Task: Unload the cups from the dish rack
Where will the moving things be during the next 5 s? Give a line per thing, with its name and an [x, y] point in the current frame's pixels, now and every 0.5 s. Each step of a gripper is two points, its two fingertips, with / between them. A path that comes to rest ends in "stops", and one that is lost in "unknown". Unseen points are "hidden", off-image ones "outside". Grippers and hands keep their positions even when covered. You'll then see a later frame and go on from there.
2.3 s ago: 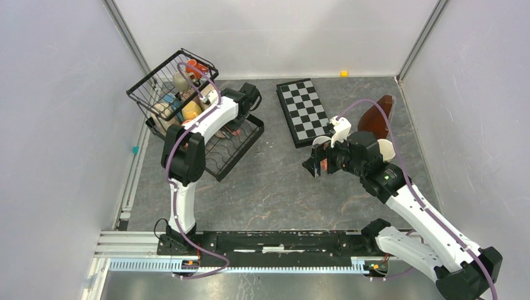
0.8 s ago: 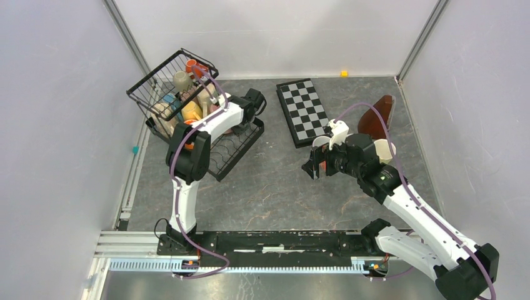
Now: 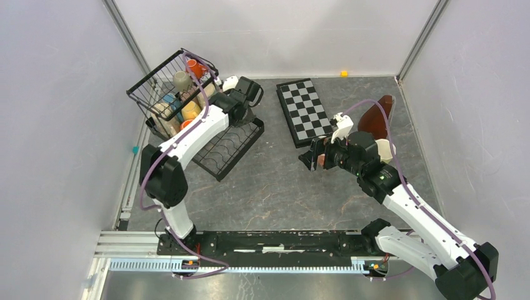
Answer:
pink patterned mug: hidden [256, 108] [271, 114] [284, 118] [290, 118] [294, 121] [296, 124] [298, 127] [295, 148] [296, 153] [296, 153]
robot's left gripper: [243, 121]/[246, 120] [253, 133]/[256, 132] [273, 140]/[275, 140] [288, 145]/[290, 145] [296, 146]/[297, 145] [300, 148]/[302, 147] [289, 154]/[300, 151] [267, 153]/[283, 152] [240, 151]/[261, 148] [231, 150]/[252, 147] [231, 152]/[252, 148]
robot's right gripper: [300, 156]/[319, 149] [295, 139]/[311, 134] [291, 135]/[300, 133] [292, 128]/[295, 125] [295, 124]/[295, 122] [296, 123]/[296, 123] [295, 124]/[296, 124] [295, 128]/[297, 127] [288, 148]/[290, 147] [291, 156]/[293, 155] [291, 159]/[293, 158]

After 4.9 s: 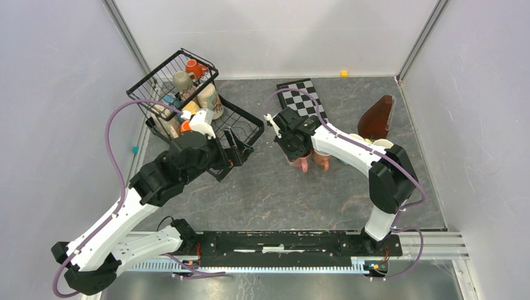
robot's left gripper: [231, 151]/[252, 148] [230, 154]/[252, 151] [231, 155]/[252, 152] [231, 155]/[253, 152] [230, 142]/[253, 137] [224, 134]/[249, 127] [216, 136]/[238, 125] [211, 135]/[229, 123] [209, 129]/[224, 120] [210, 128]/[222, 121] [204, 130]/[216, 125]
robot's right gripper: [291, 158]/[293, 157] [291, 161]/[293, 159] [288, 160]/[292, 156] [283, 158]/[296, 148] [281, 147]/[301, 133] [289, 147]/[311, 133] [294, 156]/[315, 143] [297, 157]/[318, 145] [298, 161]/[318, 149] [297, 163]/[318, 151] [296, 165]/[316, 153]

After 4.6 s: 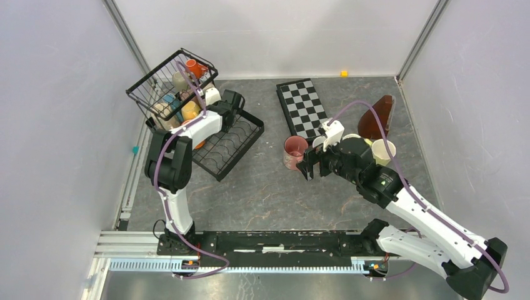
robot's left gripper: [209, 129]/[221, 123] [203, 129]/[215, 124] [204, 131]/[214, 128] [199, 136]/[208, 131] [204, 135]/[214, 131] [210, 124]/[221, 120] [204, 126]/[216, 122] [200, 137]/[212, 133] [204, 138]/[217, 133] [199, 147]/[211, 140] [198, 148]/[207, 142]
robot's right gripper: [297, 163]/[317, 151] [296, 166]/[316, 154] [295, 168]/[315, 156] [293, 171]/[312, 159] [294, 173]/[312, 161] [294, 173]/[313, 161] [296, 173]/[315, 161] [296, 176]/[315, 164] [296, 177]/[315, 165] stops

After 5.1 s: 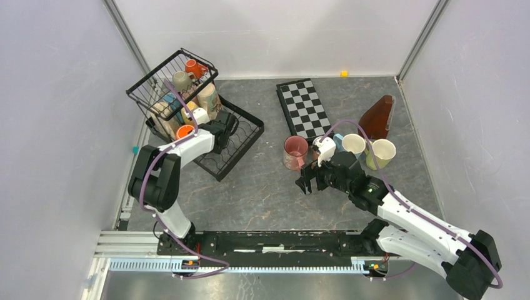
orange mug with black handle: [188, 137] [190, 135] [198, 131] [215, 121] [232, 112] [256, 109] [274, 111] [286, 112] [293, 116] [305, 114] [293, 125]
robot's left gripper: [198, 149]/[207, 143] [201, 146]/[203, 144] [208, 145]/[209, 144] [216, 139]/[218, 138] [234, 128]/[236, 127] [258, 127]/[260, 126] [274, 128]/[276, 127] [286, 132]/[287, 131] [283, 139]/[290, 134] [267, 145]/[281, 140] [249, 148]/[267, 143]
robot's right gripper: [296, 181]/[314, 169] [296, 182]/[315, 171] [296, 182]/[314, 170] [293, 175]/[311, 165] [285, 152]/[303, 145] [281, 133]/[293, 129] [284, 117]/[289, 116] [288, 115]/[288, 116] [290, 117]/[290, 117] [298, 113]/[298, 113] [304, 123]/[305, 123]

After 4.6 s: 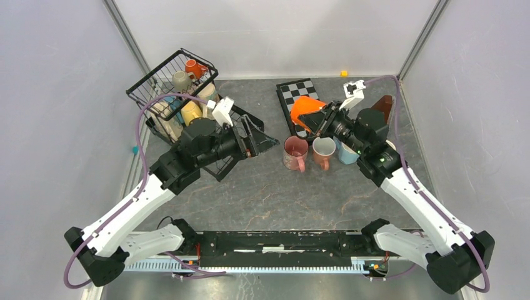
orange mug with black handle: [308, 114] [287, 129] [269, 146] [265, 156] [267, 159] stops
robot's left gripper: [263, 146]/[278, 142] [240, 145]/[259, 141] [209, 138]/[229, 132] [209, 139]/[228, 133] [210, 139]/[229, 133] [211, 139]/[231, 134] [213, 140]/[234, 134] [214, 140]/[234, 134] [216, 138]/[237, 132] [222, 130]/[246, 124] [219, 122]/[242, 119]
robot's right gripper: [301, 115]/[302, 115] [295, 128]/[296, 128] [260, 150]/[261, 149] [260, 160]/[261, 159] [262, 165]/[263, 164] [265, 168]/[266, 167] [263, 169]/[267, 166] [258, 166]/[267, 156] [261, 152]/[281, 136] [292, 141]/[315, 130] [308, 140]/[332, 131]

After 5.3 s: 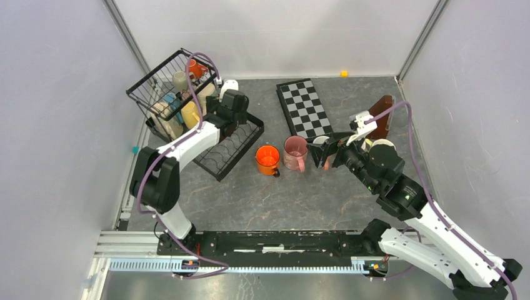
cream patterned mug: [210, 100] [210, 100] [210, 100] [210, 100] [210, 100] [210, 101] [212, 104] [217, 111] [220, 114] stops
robot's left gripper: [215, 115]/[236, 114] [209, 115]/[230, 115] [202, 115]/[223, 115] [204, 116]/[225, 116] [209, 116]/[225, 115] [211, 115]/[218, 115] [212, 117]/[216, 117] [218, 127]/[222, 126] [218, 130]/[228, 128] [221, 130]/[227, 129] [225, 127]/[228, 126]
robot's right gripper: [308, 143]/[331, 133] [306, 145]/[329, 135] [305, 146]/[328, 136] [305, 146]/[328, 136] [305, 148]/[327, 138] [305, 149]/[327, 139] [304, 153]/[326, 143] [303, 155]/[324, 145] stops

